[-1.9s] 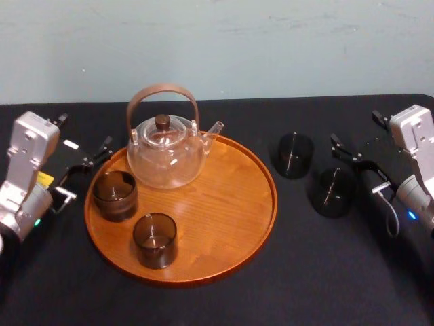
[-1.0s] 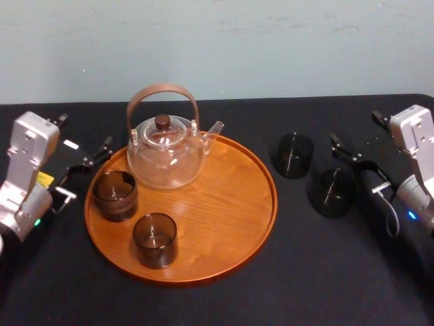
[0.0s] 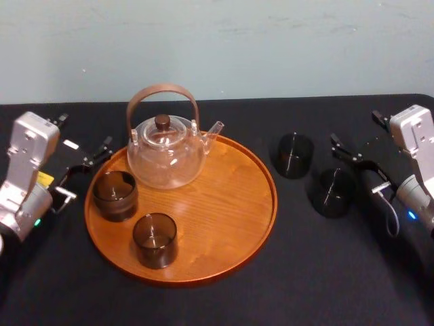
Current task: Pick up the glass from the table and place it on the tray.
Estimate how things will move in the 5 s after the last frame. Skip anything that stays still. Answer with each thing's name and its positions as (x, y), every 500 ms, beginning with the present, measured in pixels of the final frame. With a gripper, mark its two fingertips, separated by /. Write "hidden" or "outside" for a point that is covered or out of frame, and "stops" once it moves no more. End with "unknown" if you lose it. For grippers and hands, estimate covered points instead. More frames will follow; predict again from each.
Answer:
robot's right gripper: (334, 132)/(373, 112) (332, 133)/(371, 113) (323, 149)/(360, 128) (312, 175)/(347, 154) (316, 186)/(350, 165) (324, 185)/(359, 166) (328, 193)/(363, 175) (325, 201)/(358, 185) (321, 197)/(354, 181) (319, 192)/(351, 176) (312, 191)/(344, 176)

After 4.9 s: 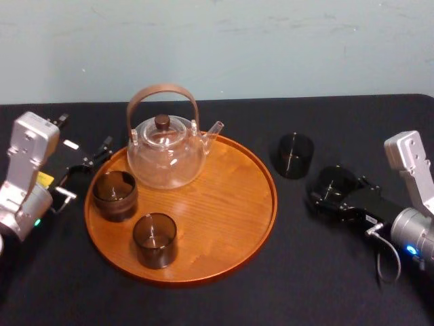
smoked glass cup: (334, 190) (330, 187) (326, 183) (317, 182) (286, 190) (256, 198) (235, 206) (227, 212) (219, 218) stops
robot's right gripper: (313, 191)/(345, 176) (313, 191)/(343, 176) (313, 189)/(341, 174) (294, 182)/(322, 163) (253, 189)/(279, 167) (227, 201)/(253, 178) (210, 213)/(235, 190) (201, 219)/(225, 195) (199, 224)/(223, 200) stops

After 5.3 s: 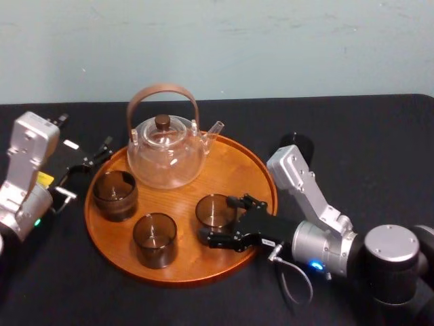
robot's right gripper: (200, 225)/(226, 198) (225, 225)/(252, 198) (260, 208)/(290, 184) (307, 175)/(340, 159) (313, 159)/(345, 145) (301, 153)/(331, 138) (293, 152)/(323, 136) (287, 152)/(316, 135) (281, 151)/(311, 135) (280, 153)/(309, 136) (279, 156)/(308, 139)

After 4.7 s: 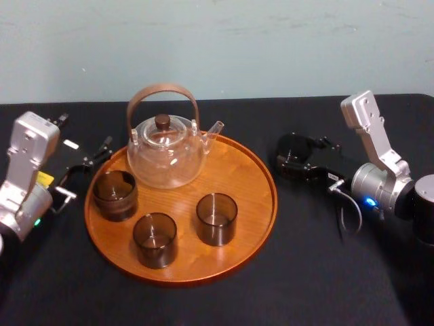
smoked glass cup: (292, 156) (292, 156) (291, 156) (291, 156) (291, 156) (291, 152) (288, 148) (274, 149) (259, 152) (248, 154) (237, 156)
robot's right gripper: (279, 155)/(308, 138) (279, 156)/(308, 139) (280, 155)/(306, 140) (280, 155)/(306, 140) (280, 154)/(306, 139) (281, 151)/(306, 136) (278, 147)/(304, 130) (265, 149)/(290, 130) (247, 152)/(271, 132) (234, 154)/(257, 133) (226, 157)/(249, 136)

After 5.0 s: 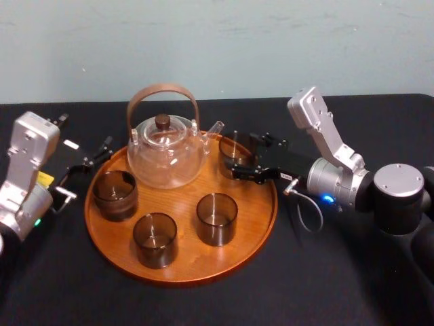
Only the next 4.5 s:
smoked glass cup: (237, 156) (235, 159) (235, 163) (235, 166) stops
robot's right gripper: (226, 157)/(249, 136) (224, 160)/(246, 139) (223, 165)/(246, 144) (224, 167)/(246, 146) (223, 169)/(248, 145) (225, 165)/(250, 142) (235, 153)/(262, 129) (266, 144)/(295, 121) (307, 137)/(339, 118) (326, 137)/(360, 122)

